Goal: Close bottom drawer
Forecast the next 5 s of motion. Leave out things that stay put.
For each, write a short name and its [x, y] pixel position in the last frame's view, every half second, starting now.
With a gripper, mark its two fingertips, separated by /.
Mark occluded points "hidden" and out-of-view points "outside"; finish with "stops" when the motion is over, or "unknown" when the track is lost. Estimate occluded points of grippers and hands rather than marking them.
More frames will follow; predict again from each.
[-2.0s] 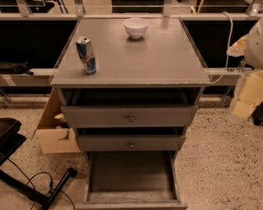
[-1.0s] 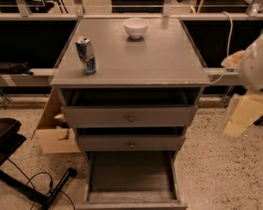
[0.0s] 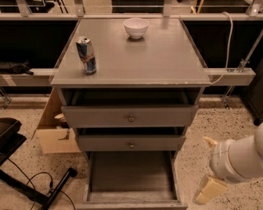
robot gripper with yellow fingers: [203, 138]/[196, 202] [210, 162]/[200, 208] [210, 170]/[199, 208] [204, 180]/[194, 208] [189, 200]/[185, 208] [183, 201]/[180, 208] [180, 205]/[178, 208] outside outside outside outside

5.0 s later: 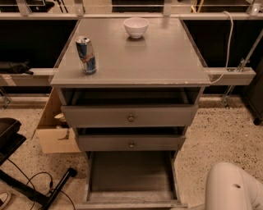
gray wooden drawer: [132, 180] [132, 179] [132, 178] [132, 171] [132, 166] [132, 161] [131, 157] [131, 155] [131, 153] [131, 152] [131, 151]
robot gripper with yellow fingers: outside [147, 208]/[146, 208] [146, 208]/[145, 208] [143, 201]/[141, 207] [142, 192]/[141, 198] [143, 185]/[142, 190] [143, 180]/[142, 186] [145, 172]/[144, 177] [145, 169]/[144, 174] [146, 168]/[144, 174] [146, 166]/[144, 177]

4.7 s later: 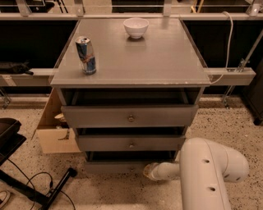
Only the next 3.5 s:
robot gripper with yellow fingers: [146, 167]/[144, 174] [146, 165]/[144, 179] [147, 162]/[144, 185] [148, 161]/[145, 186] [150, 161]/[148, 178] [152, 161]/[150, 170] [152, 152]/[151, 158] [151, 143]/[150, 149]

